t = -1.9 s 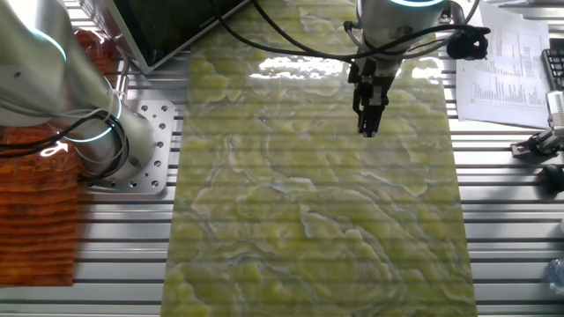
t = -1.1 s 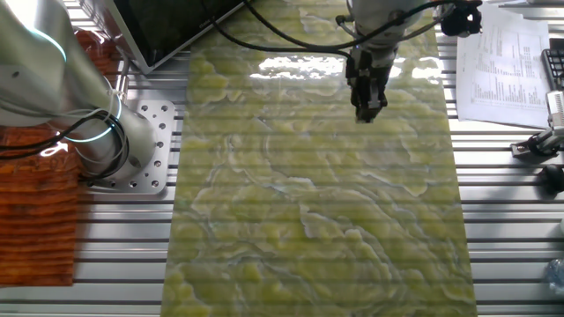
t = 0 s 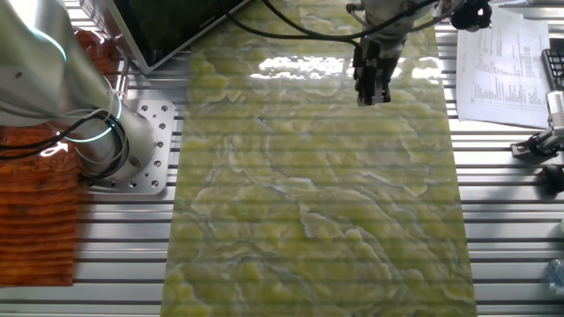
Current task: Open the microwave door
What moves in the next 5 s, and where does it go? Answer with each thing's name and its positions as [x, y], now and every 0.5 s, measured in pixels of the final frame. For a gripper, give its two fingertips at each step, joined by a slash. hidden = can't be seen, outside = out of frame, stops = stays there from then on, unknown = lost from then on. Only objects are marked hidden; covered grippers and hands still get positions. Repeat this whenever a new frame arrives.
gripper: [364, 105]/[383, 102] [365, 90]/[382, 86] [359, 78]/[376, 77] [358, 72]/[375, 69] [358, 67]/[375, 63] [360, 64]/[378, 59] [360, 65]/[378, 57] [359, 56]/[378, 54] [343, 37]/[358, 33] [343, 37]/[356, 33] [339, 36]/[350, 31]

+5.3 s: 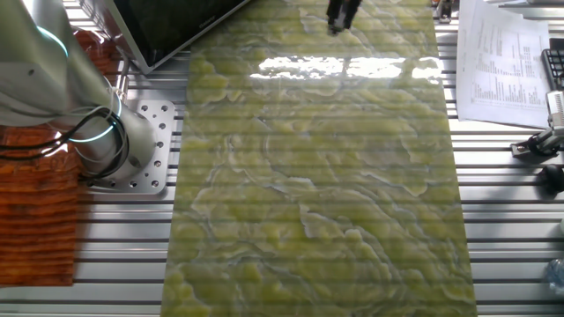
gripper: [332, 34]/[344, 28] [316, 26]/[323, 20] [306, 21]/[311, 16] outside outside outside outside outside outside outside outside

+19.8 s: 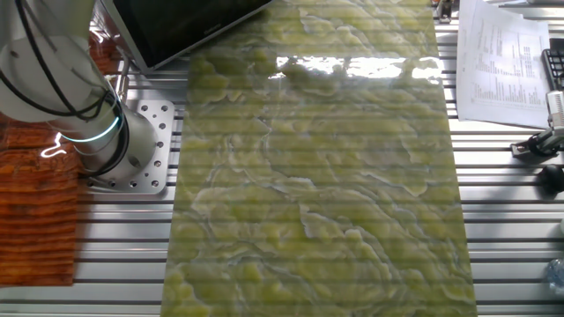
black glass microwave door: [177, 20] [177, 20] [177, 20] [177, 20] [177, 20] [177, 20] [178, 20] [181, 21] [187, 23] [194, 24] [200, 26]

